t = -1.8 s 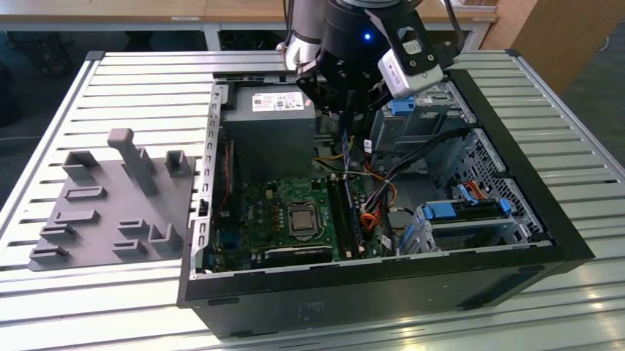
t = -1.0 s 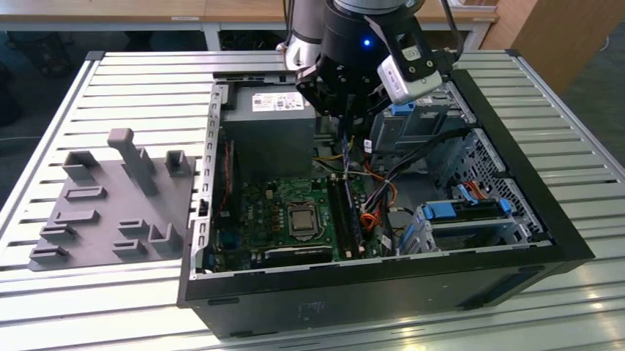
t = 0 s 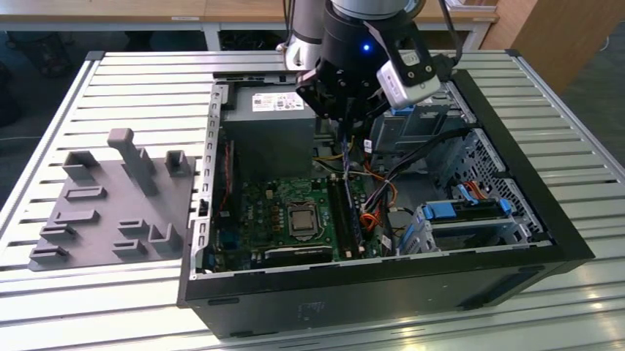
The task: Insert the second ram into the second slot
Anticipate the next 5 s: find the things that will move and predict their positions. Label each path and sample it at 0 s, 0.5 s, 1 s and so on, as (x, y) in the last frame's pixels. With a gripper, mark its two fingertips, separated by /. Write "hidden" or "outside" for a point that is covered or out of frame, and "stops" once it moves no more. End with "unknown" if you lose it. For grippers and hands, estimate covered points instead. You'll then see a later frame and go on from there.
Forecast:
dark RAM stick: (347, 158) (347, 159) (347, 161) (347, 162) (348, 164) (348, 167) (347, 169) (347, 171) (347, 173) stops
gripper: (347, 137)/(343, 137) (346, 138)/(343, 138) (346, 139)/(343, 139) (346, 140)/(343, 140) (345, 142)/(343, 142) (345, 144)/(342, 144) (345, 146)/(342, 146) (345, 147)/(342, 147) stops

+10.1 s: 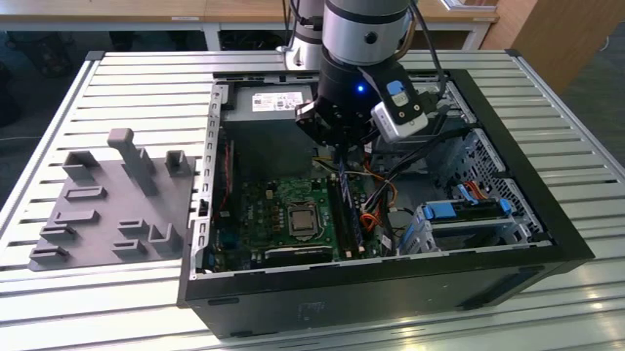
dark RAM stick: (345, 186) (344, 187) (344, 187) (344, 188) (344, 189) (344, 190) (344, 191) (344, 192) (344, 195) (344, 197) (345, 200)
gripper: (342, 159)/(339, 159) (342, 160)/(339, 160) (342, 161)/(339, 161) (342, 161)/(339, 161) (342, 162)/(339, 162) (341, 163)/(339, 163) (341, 164)/(338, 164) (341, 165)/(338, 165) (341, 169)/(338, 169) (340, 172)/(337, 172) (340, 175)/(338, 175)

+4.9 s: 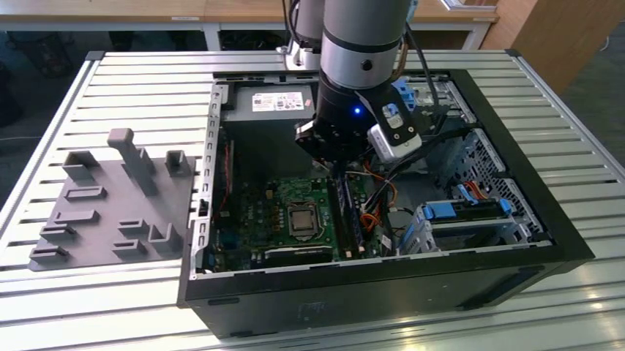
dark RAM stick: (345, 199) (346, 202) (347, 205) (349, 207) (349, 209) (349, 212) (349, 214) (349, 215) stops
gripper: (340, 174)/(338, 174) (341, 180)/(338, 180) (342, 184)/(339, 184) (344, 185)/(342, 185) (344, 188)/(341, 188) (343, 192)/(340, 192) (343, 194)/(340, 194) (343, 196)/(340, 196) stops

